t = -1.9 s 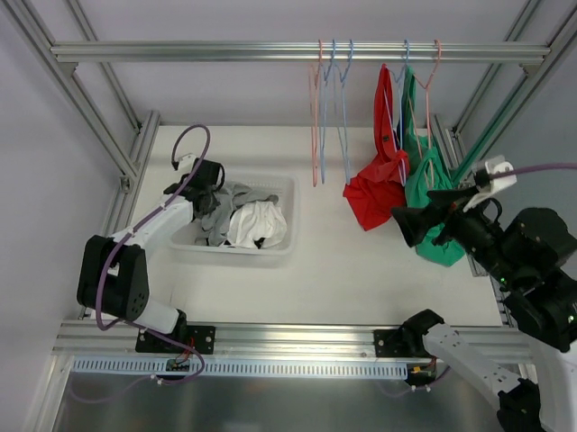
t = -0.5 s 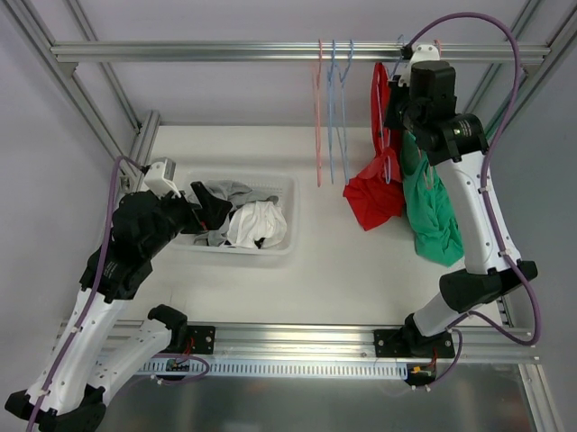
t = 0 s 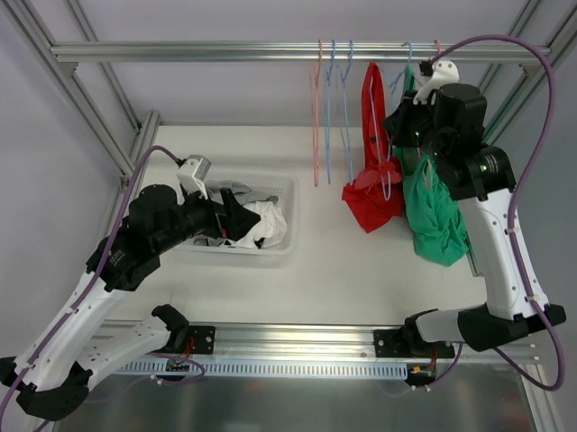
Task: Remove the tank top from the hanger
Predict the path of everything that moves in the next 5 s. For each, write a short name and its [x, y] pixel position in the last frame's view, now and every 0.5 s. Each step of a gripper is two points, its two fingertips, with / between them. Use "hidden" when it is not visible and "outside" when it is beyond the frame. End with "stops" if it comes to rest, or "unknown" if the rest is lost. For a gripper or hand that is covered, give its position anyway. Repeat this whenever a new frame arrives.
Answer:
red tank top: [373, 171] [385, 218] [392, 251] [392, 261] [379, 252] [375, 259] [369, 266] [365, 269] stops
blue wire hanger: [386, 122] [415, 199] [437, 244] [441, 253] [426, 262] [443, 230] [440, 175] [417, 141] [380, 128] [362, 112] [363, 112]
robot's left gripper: [232, 208]/[259, 215] [285, 176]/[308, 200] [383, 186]/[396, 206] [389, 186]/[394, 193] [360, 174]/[361, 174] [362, 178]/[363, 178] [371, 280]/[371, 281] [346, 266]/[360, 291] [318, 260]/[337, 291] [309, 266]/[330, 296] [333, 268]/[356, 295]
robot's right gripper: [386, 121]/[386, 121] [423, 215]/[423, 215] [457, 279]/[457, 279] [450, 280]/[450, 280] [438, 281]/[438, 281] [452, 282]/[452, 282] [436, 164]/[436, 164] [431, 205]/[431, 205] [380, 132]/[380, 132] [363, 113]/[363, 113] [362, 136]/[398, 131]

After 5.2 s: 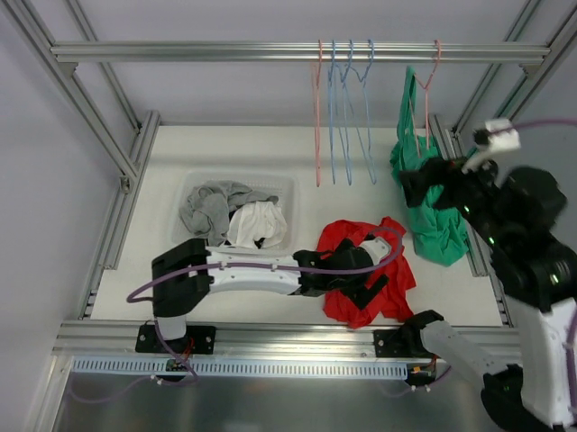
red tank top: [365, 269] [368, 268] [331, 264] [290, 232] [232, 175] [239, 184] [231, 193] [229, 210] [230, 221] [226, 217] [222, 222]
pink wire hanger: [317, 112] [315, 112] [317, 112] [300, 108] [294, 93] [297, 92] [291, 98] [314, 112] [309, 112] [303, 112] [310, 112]
robot's left gripper: [348, 270]/[372, 295] [367, 263]/[390, 284] [338, 259]/[340, 260] [268, 188]/[270, 189] [212, 123]/[215, 123] [224, 141]/[227, 141] [205, 152]/[207, 152] [214, 167]/[215, 166] [223, 214]/[224, 213] [215, 215]/[217, 213] [201, 216]/[223, 194]
robot's right gripper: [400, 170]/[439, 163] [418, 235]/[456, 218] [429, 256]/[466, 236] [441, 260]/[479, 237] [438, 258]/[476, 233] [433, 255]/[469, 231] [426, 253]/[461, 229] [424, 252]/[459, 227] [398, 230]/[430, 210] [394, 213]/[428, 200] [415, 140]/[458, 137]

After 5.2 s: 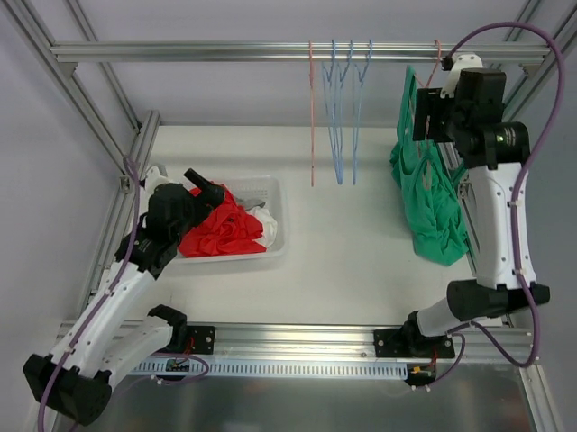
green tank top: [428, 187] [423, 185] [417, 182] [414, 197] [420, 231] [416, 237] [411, 232] [409, 242] [403, 248] stops
pink wire hanger: [425, 113] [425, 106] [425, 97] [430, 183] [453, 245] [452, 252] [427, 254] [479, 233] [512, 135] [470, 183] [412, 115]
pink wire hanger: [312, 112] [305, 112] [302, 112] [311, 112] [299, 112] [311, 112] [306, 112] [302, 112] [307, 112] [301, 112] [311, 112]
robot's left gripper: [199, 208]/[222, 188] [202, 214]/[228, 201] [212, 219]/[239, 210] [280, 211]/[306, 229] [378, 162]/[406, 192] [400, 169]/[407, 175] [370, 149]/[370, 149] [381, 158]/[382, 158] [387, 289]/[387, 290] [353, 271]/[366, 285] [331, 282]/[351, 313]
robot's right gripper: [417, 126]/[449, 124] [422, 120]/[422, 120] [421, 100]/[422, 100] [432, 194]/[432, 194] [454, 254]/[454, 254] [450, 259]/[450, 259] [431, 269]/[431, 269] [473, 271]/[473, 271] [482, 164]/[482, 164] [457, 215]/[457, 215] [411, 117]/[411, 117]

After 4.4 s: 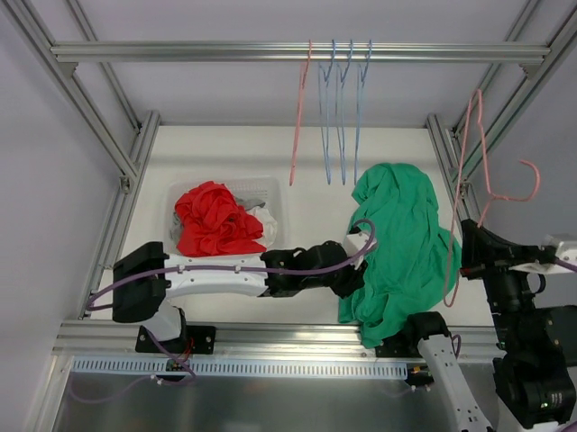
green tank top: [401, 251] [401, 251] [401, 251] [401, 251] [397, 253] [377, 259] [333, 256] [248, 215] [227, 162] [203, 177] [212, 187]
pink wire hanger: [478, 193] [416, 119] [393, 101] [386, 112] stops
pink wire hanger: [299, 112] [314, 112] [302, 112] [310, 112] [301, 112] [303, 112] [306, 112] [301, 112] [311, 112] [302, 112] [309, 112]
robot's left gripper: [359, 277]/[364, 283] [334, 279]/[353, 309] [327, 281]/[349, 310] [360, 277]/[384, 304] [363, 269]/[387, 292] [376, 269]/[377, 269] [311, 238]/[312, 239] [250, 147]/[251, 147] [186, 87]/[188, 87] [197, 117]/[199, 117] [196, 126]/[197, 126]
robot's right gripper: [466, 218]/[466, 218] [414, 131]/[414, 131] [389, 109]/[389, 109] [393, 115]/[426, 119] [436, 213]/[480, 207] [433, 232]/[476, 223] [436, 238]/[481, 227] [435, 231]/[479, 220] [432, 227]/[476, 215] [429, 228]/[471, 214] [421, 224]/[460, 209]

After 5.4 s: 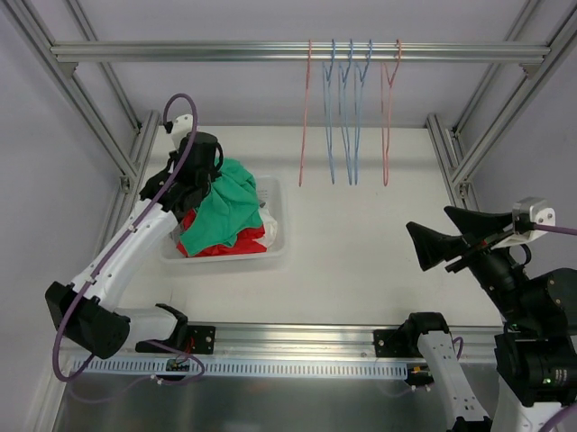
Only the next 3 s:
robot's left gripper: [204, 165]/[205, 165] [210, 223]/[211, 222] [221, 210]/[222, 209] [221, 212]/[226, 210] [194, 199]/[227, 189] [138, 220]/[177, 210] [141, 234]/[178, 224]
robot's right gripper: [410, 221]/[447, 206] [400, 219]/[433, 206] [396, 219]/[427, 206] [394, 219]/[424, 206] [398, 211]/[431, 207] [423, 236]/[462, 239] [423, 247]/[463, 249]

